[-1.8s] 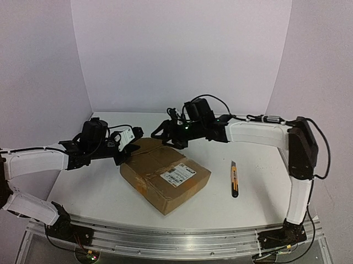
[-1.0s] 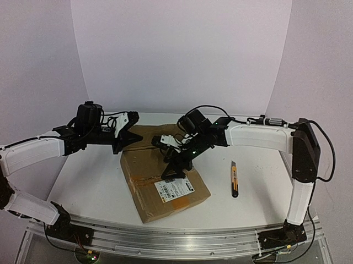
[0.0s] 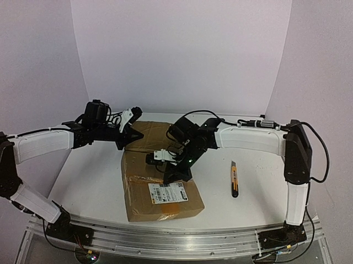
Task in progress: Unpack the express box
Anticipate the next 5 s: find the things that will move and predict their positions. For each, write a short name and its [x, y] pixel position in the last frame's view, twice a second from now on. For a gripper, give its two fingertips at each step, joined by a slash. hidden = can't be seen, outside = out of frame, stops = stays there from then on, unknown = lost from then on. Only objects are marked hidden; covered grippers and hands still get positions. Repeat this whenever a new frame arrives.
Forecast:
brown cardboard box: [159, 173] [155, 173] [153, 172] [152, 171] [152, 170] [152, 168] [153, 169] [154, 170] [156, 174] [155, 175] [150, 176]
robot's left gripper: [141, 134]/[141, 135] [139, 137]/[139, 137] [127, 133]/[127, 133] [123, 132]/[123, 132] [117, 139]/[117, 139] [119, 143]/[119, 143] [119, 142]/[119, 142] [117, 145]/[118, 145] [88, 134]/[101, 133] [121, 88]/[128, 100] [151, 161]/[148, 175]
robot's right gripper: [165, 183]/[165, 183] [162, 183]/[162, 183] [160, 204]/[160, 203] [181, 216]/[181, 216] [199, 222]/[200, 199] [213, 191]/[234, 182] [213, 164]/[228, 180] [204, 175]/[205, 176] [211, 160]/[212, 160] [206, 152]/[207, 153] [200, 153]/[200, 153]

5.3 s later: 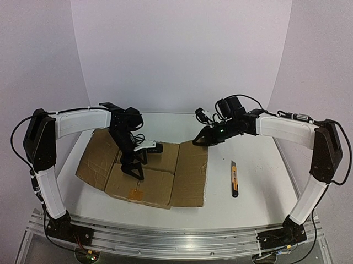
brown cardboard box: [145, 172] [145, 164] [154, 160] [157, 159] [155, 161] [155, 161] [153, 159] [151, 156] [151, 156] [154, 161] [154, 161]
robot's left gripper: [146, 164]/[143, 179] [142, 170]/[139, 180] [139, 166]/[139, 166] [126, 171]/[126, 171] [128, 180]/[128, 180] [128, 181]/[127, 181] [127, 180]/[127, 180] [127, 171]/[127, 172] [125, 178]/[124, 179] [123, 185]/[123, 185] [119, 167]/[110, 191]
robot's right gripper: [195, 142]/[195, 142] [195, 133]/[195, 133] [206, 139]/[207, 139] [205, 146]/[209, 149] [217, 119]/[236, 119] [154, 158]/[163, 137] [164, 161]/[166, 143] [163, 149]/[164, 145] [179, 126]/[187, 117] [182, 131]/[194, 122] [180, 135]/[194, 126]

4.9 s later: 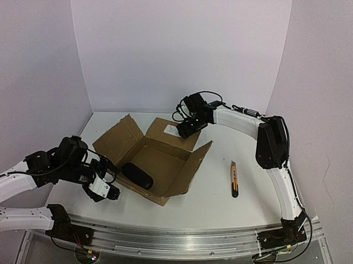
brown cardboard box: [154, 161] [154, 161] [154, 161] [153, 162] [153, 166] [155, 167] [154, 162] [154, 156] [154, 154] stops
black glasses case: [137, 175] [137, 175] [137, 175] [138, 178] [140, 183] [150, 181] [172, 148] [192, 111] [211, 124] [230, 138] [245, 149]
robot's left gripper: [121, 171]/[112, 194] [114, 125]/[116, 152] [102, 120]/[114, 126] [112, 141]/[117, 141] [114, 150]/[114, 150] [114, 151]/[114, 151] [111, 150]/[111, 150] [111, 147]/[111, 147] stops
robot's right gripper: [181, 134]/[194, 126] [181, 118]/[198, 108] [151, 118]/[170, 107] [132, 175]/[148, 161] [132, 193]/[145, 177] [145, 191]/[154, 181] [162, 151]/[174, 146] [191, 107]/[206, 106] [231, 135]/[242, 137] [239, 148]/[251, 148] [239, 151]/[251, 151]

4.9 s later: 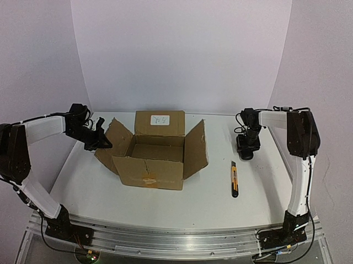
robot's left gripper: [110, 146]/[111, 146] [107, 148]/[114, 144] [105, 145]/[113, 141] [101, 130]/[111, 127] [97, 121]/[108, 120] [97, 121]/[108, 120] [97, 123]/[109, 122] [98, 125]/[109, 123] [98, 125]/[109, 123] [98, 125]/[110, 124] [71, 123]/[88, 120]
robot's right gripper: [239, 151]/[251, 151] [236, 150]/[254, 149] [239, 138]/[256, 139] [255, 146]/[261, 147] [254, 154]/[260, 155] [251, 147]/[256, 148] [251, 149]/[256, 150] [251, 151]/[257, 152] [250, 152]/[256, 154] [251, 152]/[258, 154] [263, 128]/[282, 131]

